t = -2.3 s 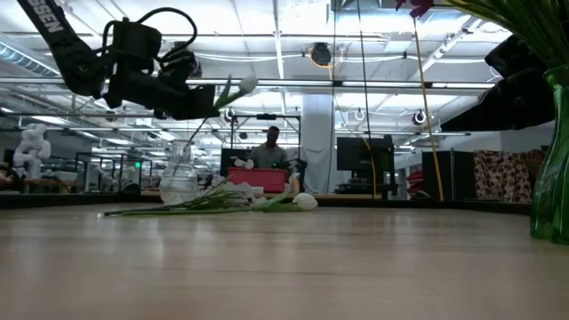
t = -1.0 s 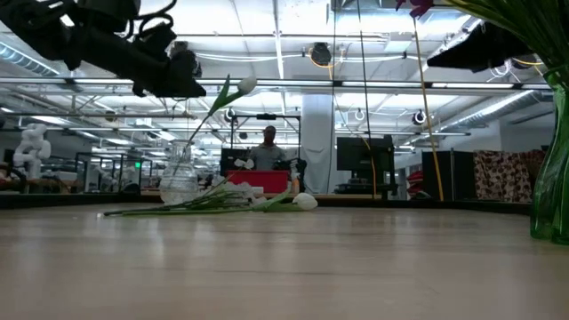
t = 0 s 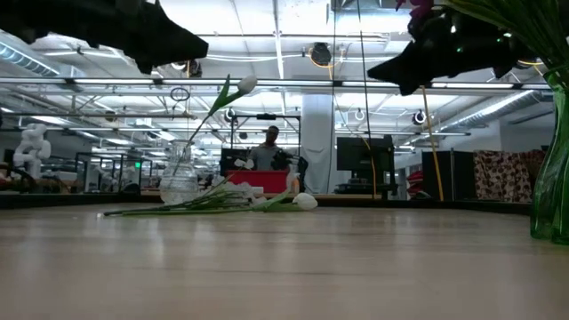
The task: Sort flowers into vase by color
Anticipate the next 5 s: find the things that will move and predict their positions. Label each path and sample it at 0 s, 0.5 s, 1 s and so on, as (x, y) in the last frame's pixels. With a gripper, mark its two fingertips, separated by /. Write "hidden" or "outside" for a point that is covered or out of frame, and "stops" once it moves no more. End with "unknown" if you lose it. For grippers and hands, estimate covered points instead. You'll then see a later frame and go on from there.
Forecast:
white tulip: (242, 207) (242, 207) (242, 207) (242, 207) (242, 207) (242, 207) (244, 207) (257, 195) (273, 128) (294, 65) (317, 24)
robot's left gripper: (207, 53)/(209, 47) (220, 81)/(222, 74) (243, 113)/(251, 110) (259, 159)/(268, 159) (250, 189)/(259, 191) (256, 202)/(261, 204) (255, 212)/(260, 213) (266, 209)/(266, 209) (292, 119)/(292, 119) (297, 51)/(297, 51) (323, 16)/(323, 16)
robot's right gripper: (366, 71)/(366, 71) (347, 94)/(347, 94) (345, 126)/(345, 126) (337, 129)/(337, 129) (339, 137)/(339, 137) (339, 139)/(339, 139) (339, 139)/(339, 139) (339, 138)/(339, 138) (338, 131)/(338, 131) (332, 107)/(332, 107) (320, 79)/(317, 84)

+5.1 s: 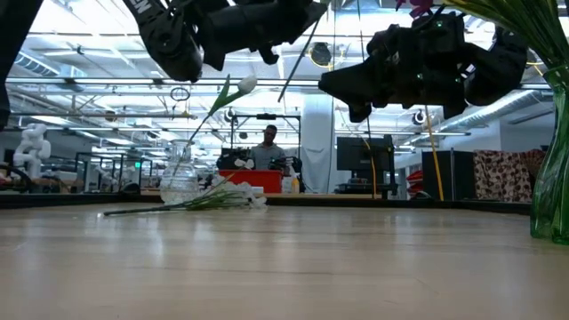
white tulip: (322, 16) (334, 14) (345, 11) (350, 8) (350, 15) (350, 22) (349, 26) (330, 50) (315, 78) (317, 90) (320, 93)
robot's left gripper: (325, 8)/(325, 8) outside outside outside outside outside (363, 25)/(374, 7) (313, 28)/(327, 14) (281, 41)/(296, 33) (265, 85)/(280, 82) (285, 99)/(296, 90)
robot's right gripper: (320, 77)/(317, 84) (321, 64)/(313, 76) (323, 65)/(314, 77) (323, 53)/(312, 65) (319, 58)/(315, 62) (316, 73)/(316, 73) (317, 93)/(317, 93) (315, 133)/(315, 133) (327, 158)/(327, 158) (343, 176)/(343, 176) (351, 179)/(351, 179)

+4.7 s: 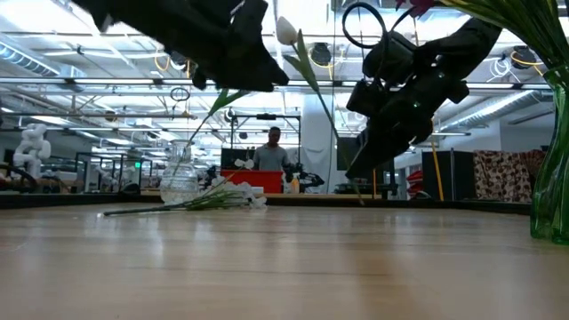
white tulip: (318, 93) (321, 92) (323, 91) (326, 91) (326, 92) (326, 92) (325, 90) (312, 79) (278, 53) (212, 11) (166, 4)
robot's left gripper: (273, 89)/(287, 83) (302, 95)/(310, 86) (320, 108)/(328, 101) (328, 104)/(335, 97) (329, 103)/(336, 95) (330, 98)/(336, 91) (332, 96)/(333, 94) (334, 94)/(334, 93) (290, 62)/(291, 62) (220, 11)/(220, 10) (175, 5)/(175, 5)
robot's right gripper: (345, 177)/(345, 177) (353, 180)/(353, 180) (353, 180)/(353, 180) (354, 180)/(354, 180) stops

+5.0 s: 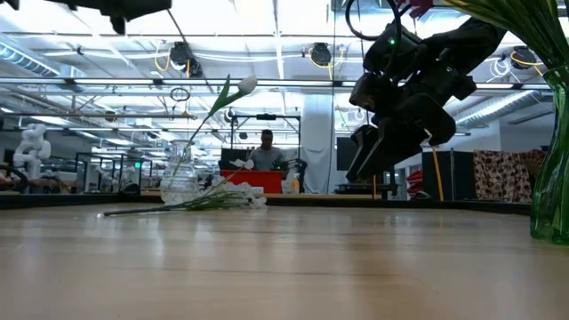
white tulip: (166, 4) (179, 4) (192, 3) (197, 3) (174, 29) (169, 47) (169, 58) (170, 69) (169, 86) (167, 101) (169, 101)
robot's left gripper: (175, 5)/(175, 5) outside outside (205, 8)/(205, 8) (181, 36)/(181, 36) (174, 51)/(174, 50) (173, 65)/(173, 64) (175, 74)/(175, 73) (174, 91)/(174, 90) (172, 106)/(173, 105) (175, 105)/(176, 105)
robot's right gripper: (357, 178)/(347, 179) (350, 171)/(340, 173) (348, 169)/(338, 171) (354, 175)/(343, 176) (357, 178)/(348, 180) stops

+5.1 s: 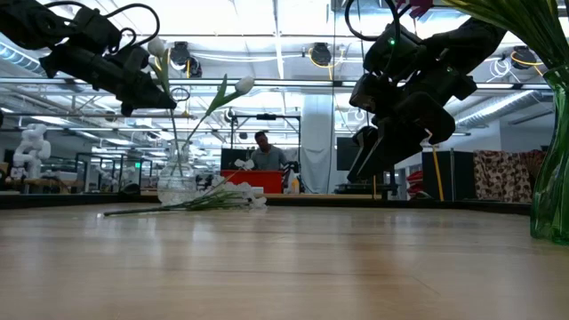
white tulip: (170, 101) (167, 108) (166, 113) (165, 115) (165, 115) (165, 115) (165, 115) (165, 115) hidden hidden hidden
robot's left gripper: (175, 105)/(175, 105) (173, 109)/(175, 106) (167, 121)/(170, 117) (158, 133)/(165, 127) (157, 124)/(163, 115) (170, 133)/(177, 127) (180, 171)/(192, 170) (185, 191)/(198, 194) (187, 201)/(201, 205) (190, 204)/(203, 208) (196, 206)/(199, 206)

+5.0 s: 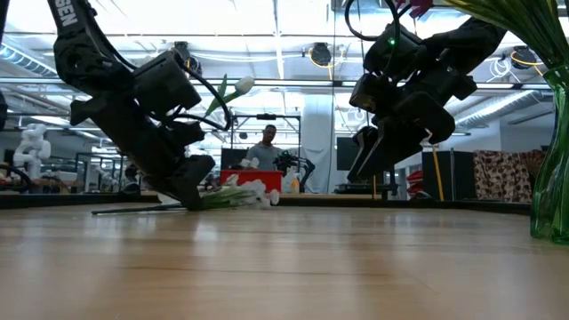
white blossom sprig: (208, 198) (232, 157) (257, 116) (281, 76) (295, 33) (301, 6) (295, 3) (296, 3) (296, 3) (293, 5) (290, 9)
robot's left gripper: (196, 206)/(199, 206) (225, 188)/(227, 188) (253, 147)/(255, 146) (274, 83)/(276, 81) (298, 19)/(299, 16) outside outside outside outside outside outside
robot's right gripper: (357, 178)/(348, 180) (342, 163)/(336, 168) (331, 155)/(326, 161) (318, 127)/(311, 134) (306, 99)/(300, 107) (297, 19)/(292, 34) (287, 35)/(281, 51) (245, 32)/(238, 48) (239, 46)/(237, 51) (236, 62)/(236, 62) (243, 92)/(243, 92)

